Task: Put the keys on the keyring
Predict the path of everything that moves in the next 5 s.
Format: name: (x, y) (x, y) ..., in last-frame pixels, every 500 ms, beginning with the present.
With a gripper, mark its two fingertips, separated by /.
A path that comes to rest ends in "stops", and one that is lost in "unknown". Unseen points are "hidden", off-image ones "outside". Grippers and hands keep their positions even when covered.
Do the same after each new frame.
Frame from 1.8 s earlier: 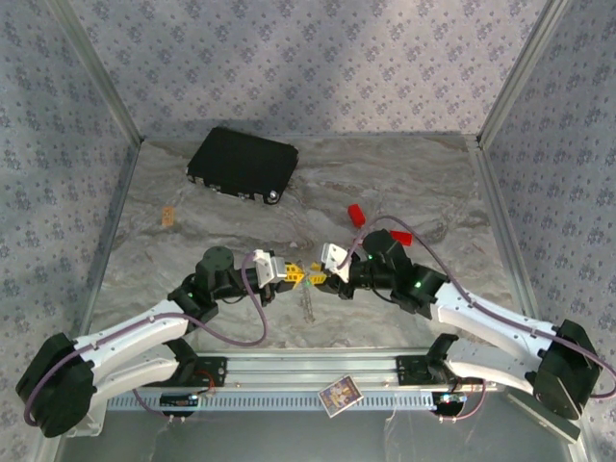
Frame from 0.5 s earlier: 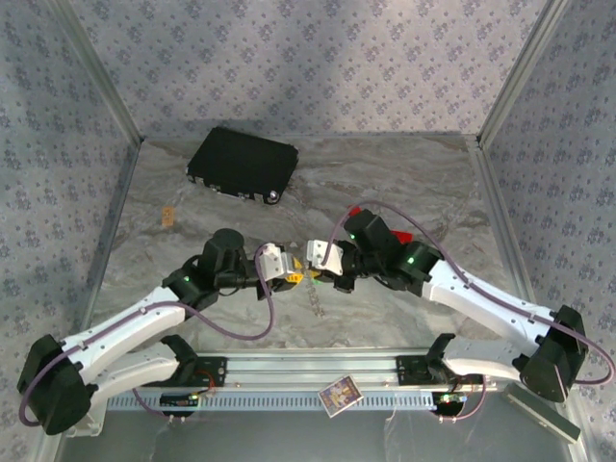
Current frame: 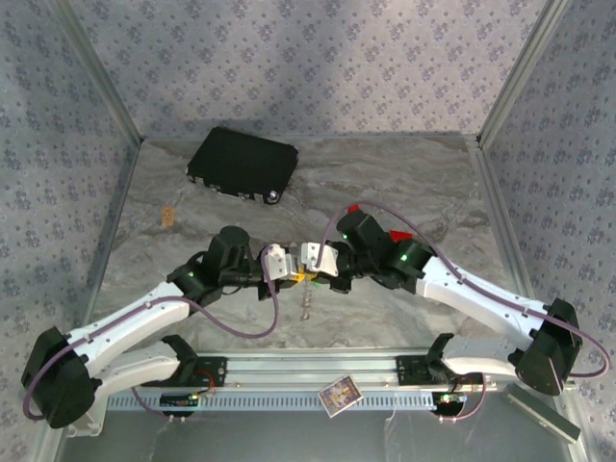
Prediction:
robot's right gripper: (308, 273)/(308, 273) (317, 284)/(321, 268) (314, 283)/(318, 269) (314, 283)/(315, 280) (310, 283)/(310, 283) (319, 285)/(322, 273) (316, 279)/(318, 270) (313, 277)/(314, 269) (312, 278)/(312, 277) stops

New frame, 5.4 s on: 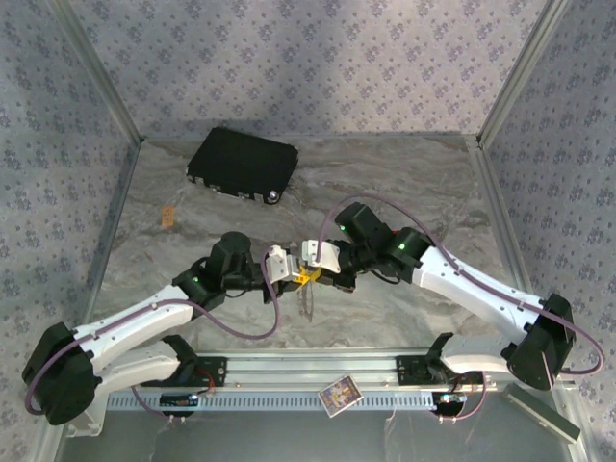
robot's right gripper: (313, 276)/(313, 276) (312, 278)/(314, 267) (313, 280)/(315, 266) (319, 284)/(322, 270) (317, 278)/(317, 276) (313, 283)/(315, 275) (324, 281)/(326, 270) (318, 278)/(319, 272) (314, 277)/(314, 277) (314, 273)/(314, 273) (309, 276)/(309, 276)

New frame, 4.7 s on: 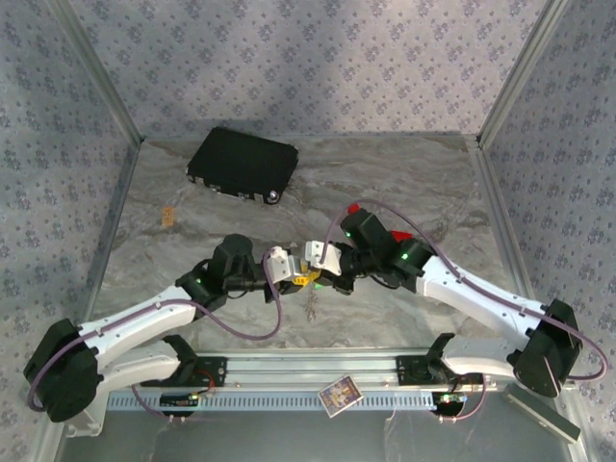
robot's right gripper: (311, 276)/(311, 275) (311, 278)/(312, 269) (313, 280)/(313, 275) (314, 278)/(314, 278) (312, 279)/(312, 279) (310, 283)/(310, 272) (321, 290)/(324, 276) (316, 284)/(319, 273) (314, 285)/(315, 283) (327, 283)/(330, 272) (319, 280)/(321, 271)

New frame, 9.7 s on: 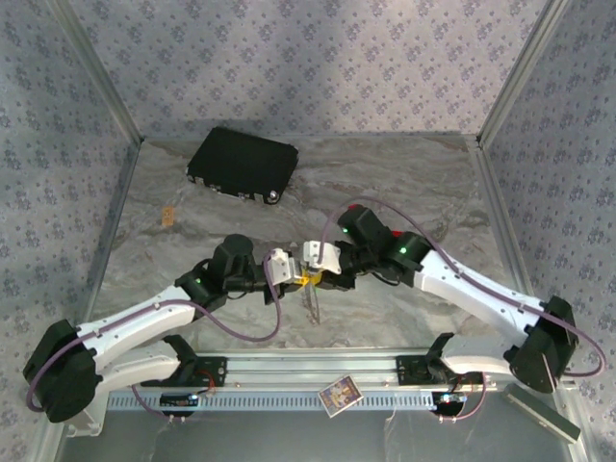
green-headed key: hidden hidden (316, 280) (315, 279) (315, 282) (314, 282) (317, 294) (317, 293) (313, 290) stops
robot's right gripper: (313, 280)/(313, 270) (317, 283)/(319, 270) (317, 286)/(319, 275) (315, 283)/(315, 283) (319, 285)/(321, 274) (316, 280)/(318, 272) (313, 282)/(313, 276) (312, 281)/(312, 281) (313, 282)/(313, 281) (311, 280)/(311, 280) (319, 290)/(321, 276)

